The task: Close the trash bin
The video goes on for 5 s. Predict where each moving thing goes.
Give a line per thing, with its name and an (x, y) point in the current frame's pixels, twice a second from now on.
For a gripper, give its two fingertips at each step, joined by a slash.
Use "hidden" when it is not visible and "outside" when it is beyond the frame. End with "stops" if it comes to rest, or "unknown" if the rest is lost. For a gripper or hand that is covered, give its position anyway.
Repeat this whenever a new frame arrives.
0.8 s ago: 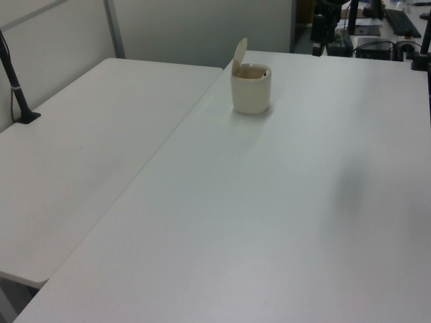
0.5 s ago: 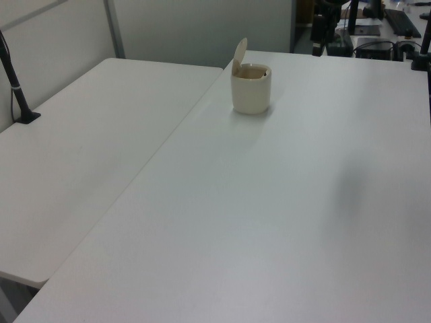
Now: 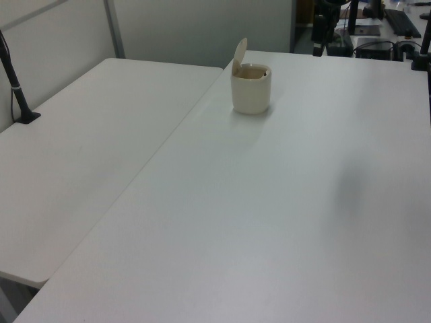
cream trash bin lid: (239, 56) (239, 56) (239, 56) (239, 56) (239, 56) (239, 56) (240, 56) (240, 56) (244, 58) (248, 67) (250, 70)
gripper: (327, 43)/(318, 56) (306, 39)/(298, 46) (262, 31)/(262, 31) (246, 20)/(246, 19) (243, 24)/(243, 24) (240, 34)/(240, 34) (239, 38)/(239, 38) (240, 38)/(240, 38) (248, 47)/(247, 47) (254, 60)/(254, 60) (259, 66)/(259, 66)

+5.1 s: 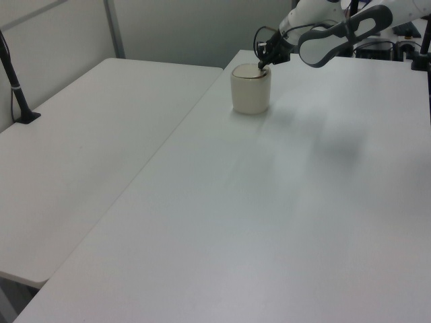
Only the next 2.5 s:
gripper: (260, 67)/(260, 67) (261, 70)/(261, 70) (261, 66)/(261, 66) (275, 35)/(274, 35) (309, 38)/(291, 37) (322, 42)/(300, 50)

